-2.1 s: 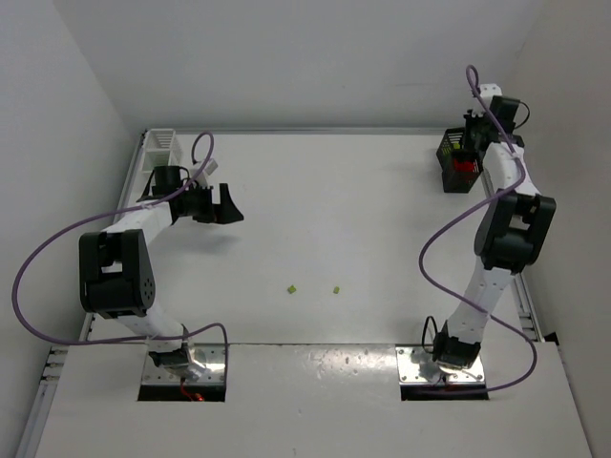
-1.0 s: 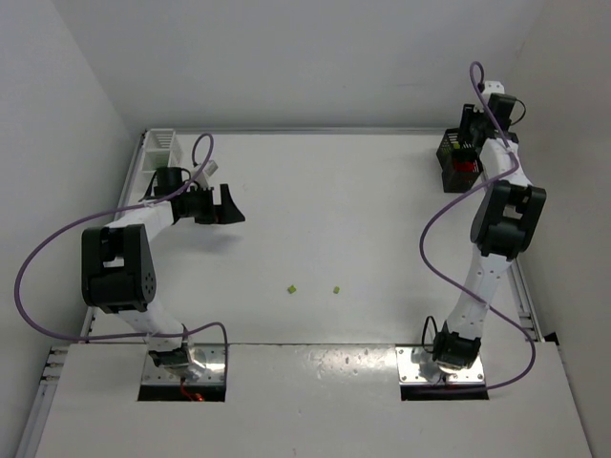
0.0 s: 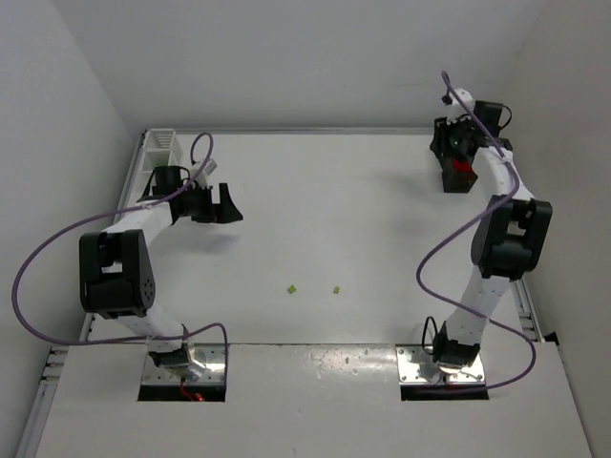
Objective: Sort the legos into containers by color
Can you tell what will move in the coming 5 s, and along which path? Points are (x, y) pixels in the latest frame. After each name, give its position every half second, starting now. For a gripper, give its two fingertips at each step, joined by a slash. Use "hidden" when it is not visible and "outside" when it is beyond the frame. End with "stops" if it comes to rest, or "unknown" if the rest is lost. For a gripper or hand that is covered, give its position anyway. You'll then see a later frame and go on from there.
robot's left gripper: (221, 215)/(243, 217) (196, 212)/(220, 211) (200, 220)/(223, 223) (201, 223)/(224, 225) (201, 225)/(223, 226) (199, 227)/(220, 228) (200, 229)/(221, 229) (210, 218)/(232, 223) (212, 211)/(235, 216) stops
robot's right gripper: (431, 146)/(441, 143) (335, 241)/(342, 218) (310, 293)/(302, 273) (302, 293)/(293, 278) (295, 292)/(286, 277) (293, 293)/(287, 283) (293, 293)/(291, 289) (350, 192)/(352, 189) (457, 125)/(461, 124) (468, 130)/(472, 130) (468, 129)/(474, 129)

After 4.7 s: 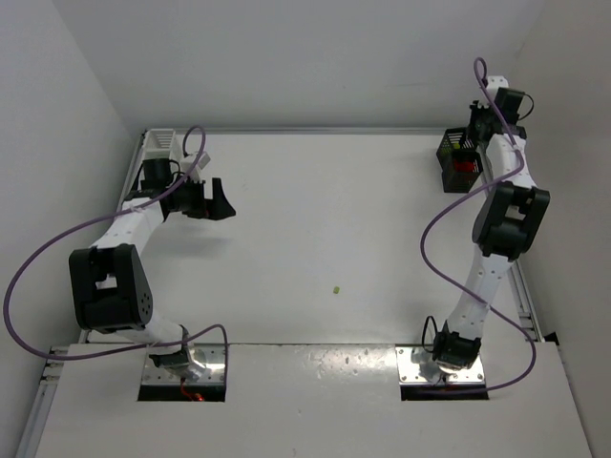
robot's right gripper: (469, 130)/(473, 130) (466, 129)/(476, 129) (456, 137)/(463, 137) (398, 186)/(401, 178) (346, 274)/(340, 268) (336, 299)/(328, 296) (341, 298)/(332, 295) (339, 292)/(332, 289) (337, 291)/(335, 290) (341, 198)/(341, 197) (456, 136)/(458, 136)

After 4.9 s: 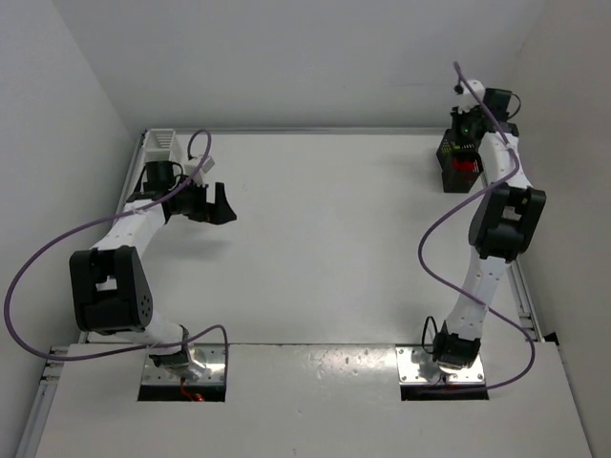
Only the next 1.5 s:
robot's right gripper: (448, 136)/(450, 136) (462, 126)/(464, 126) (461, 133)/(465, 133) (453, 133)/(468, 133)

